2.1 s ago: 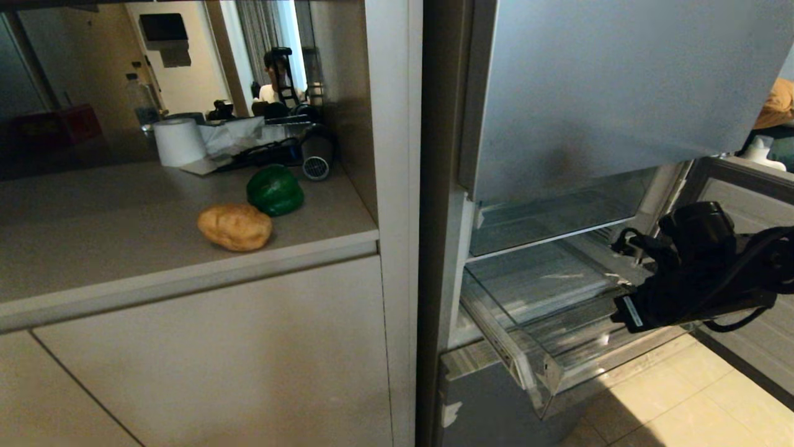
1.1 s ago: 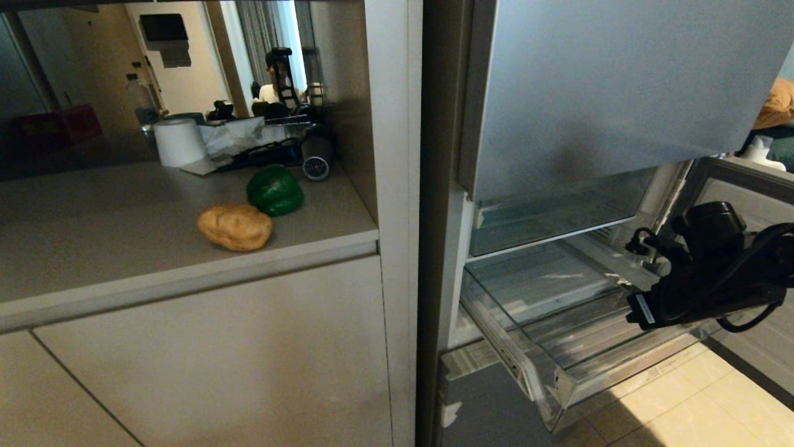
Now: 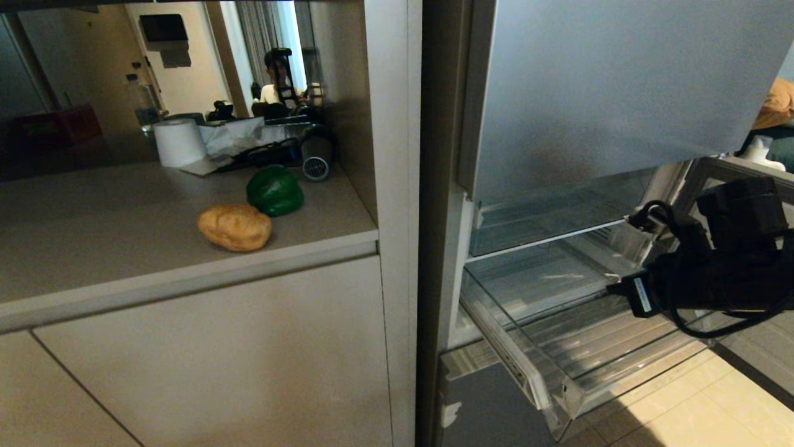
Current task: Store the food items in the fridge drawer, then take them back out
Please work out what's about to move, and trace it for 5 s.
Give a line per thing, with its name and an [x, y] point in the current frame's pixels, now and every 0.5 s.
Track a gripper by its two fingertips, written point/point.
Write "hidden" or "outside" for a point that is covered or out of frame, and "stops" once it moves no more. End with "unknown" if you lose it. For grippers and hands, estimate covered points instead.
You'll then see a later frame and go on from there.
brown potato: [236, 227] [236, 227] [236, 227] [236, 227] [236, 227] [236, 227] [236, 227] [236, 227] [236, 227] [292, 219] [359, 212]
green bell pepper: [275, 190] [275, 190] [275, 190] [275, 190] [275, 190] [275, 190] [275, 190] [275, 190] [275, 190] [327, 186] [389, 182]
clear plastic fridge drawer: [603, 328] [603, 328] [603, 328] [603, 328] [603, 328] [603, 328] [603, 328] [603, 328] [603, 328] [656, 350] [725, 374]
robot's right gripper: [608, 285]/[609, 284] [507, 256]/[508, 256] [401, 213]/[402, 212] [393, 260]/[395, 259] [629, 298]/[630, 296] outside outside outside stops

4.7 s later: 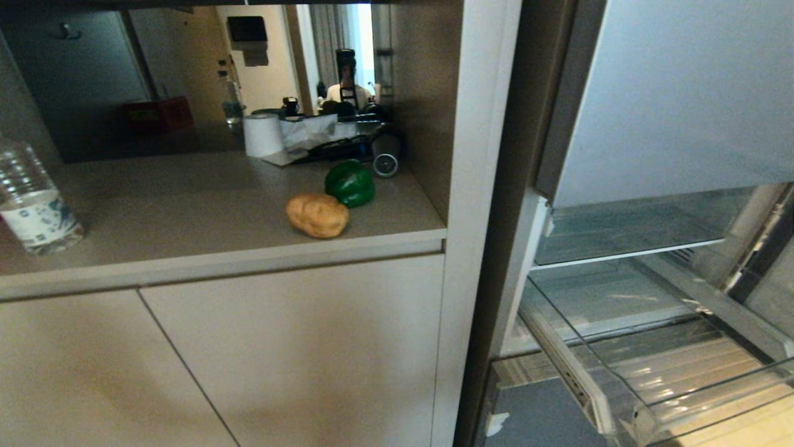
brown potato: [318, 215] [380, 210] [417, 207] [417, 207] [417, 207] [417, 207] [417, 207] [417, 207] [417, 207] [415, 207] [415, 199]
green bell pepper: [350, 184] [409, 181] [444, 180] stops
clear plastic fridge drawer: [680, 360] [748, 380] [789, 392] stops
robot's right gripper: outside outside outside [649, 256]/[649, 256] [463, 231]/[483, 221] [397, 186]/[441, 170] [381, 195]/[432, 175] [384, 203]/[437, 182] [386, 215]/[438, 194] [397, 216]/[433, 202] [403, 209]/[431, 198]

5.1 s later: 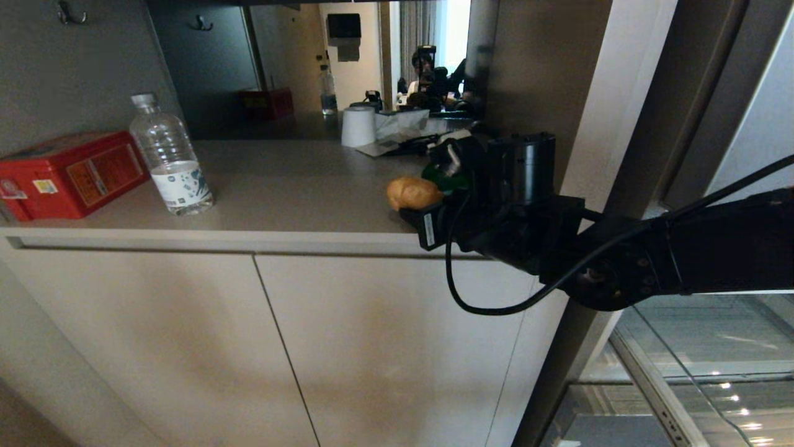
brown potato: [416, 196] [455, 230] [610, 344] [736, 368] [780, 383] [784, 386] [793, 369] hidden hidden [774, 404] [756, 399]
robot's right gripper: [404, 207]/[432, 196] [438, 240]/[469, 226] [590, 353]/[622, 341] [708, 376]/[756, 383] [770, 393]/outside [767, 395]/outside [783, 379]/outside outside outside [786, 364]/outside outside

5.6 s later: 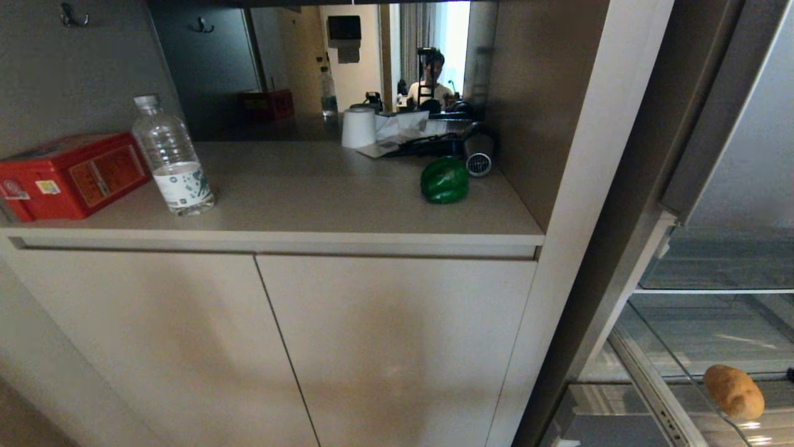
green bell pepper: [444, 180] [444, 180] [444, 180] [444, 180] [444, 180] [444, 180] [446, 178] [448, 178] [450, 179] [456, 184] [509, 248]
robot's right gripper: [793, 368]/outside [684, 370]/[684, 370] [559, 315]/[563, 312] [456, 183]/[499, 170] [413, 150]/[468, 141] [427, 148]/[483, 144] [422, 159]/[476, 154] [417, 175]/[469, 169] [423, 174]/[464, 170] [426, 162]/[470, 158] [455, 248]/[506, 234]

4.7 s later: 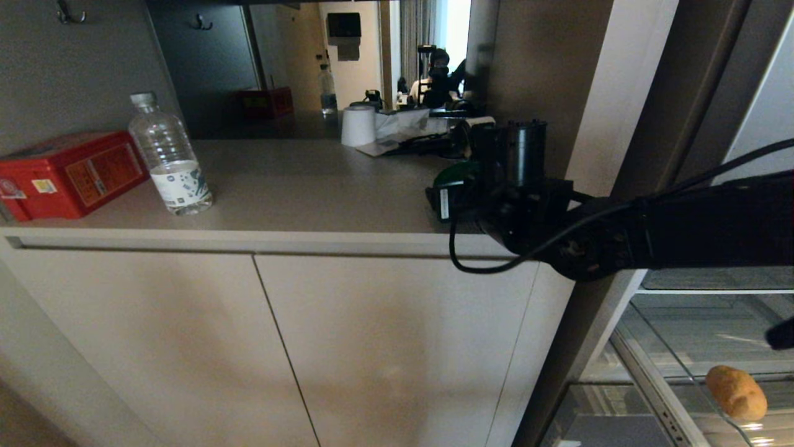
green bell pepper: [460, 189] [560, 290] [690, 351] [772, 353] [793, 346] [793, 360] hidden [793, 390] hidden hidden hidden
robot's right gripper: [428, 187]/[474, 180] [521, 316]/[575, 298] [656, 360]/[725, 375] [738, 334]/outside [774, 329]/outside outside outside outside outside outside outside

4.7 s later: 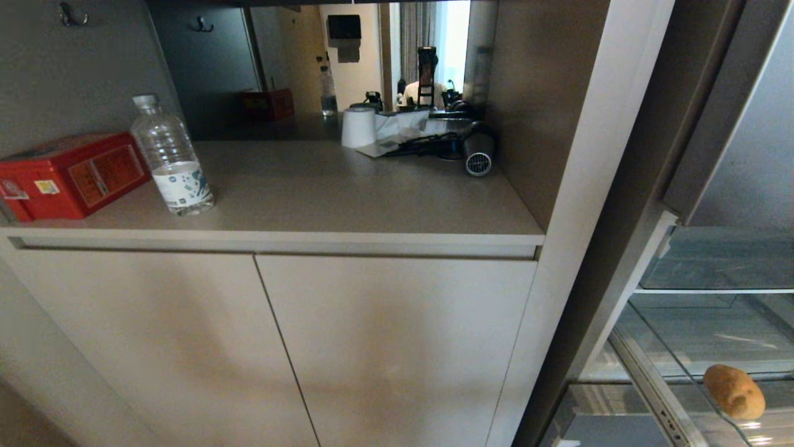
brown potato: [734, 392] [734, 392] [734, 392] [733, 391] [726, 383] [718, 373] [693, 343] [654, 301] [645, 292] stops
green bell pepper: hidden hidden hidden hidden hidden [793, 396] [779, 362] [732, 313] [721, 303] stops
clear plastic fridge drawer: [789, 392] [789, 392] [789, 392] [788, 391] [783, 385] [777, 377] [758, 353] [731, 322] [723, 314] stops
robot's right gripper: outside [679, 311]/outside outside outside outside outside outside [769, 350]/[770, 351] [749, 331]/[750, 331] [791, 328]/[792, 329] outside

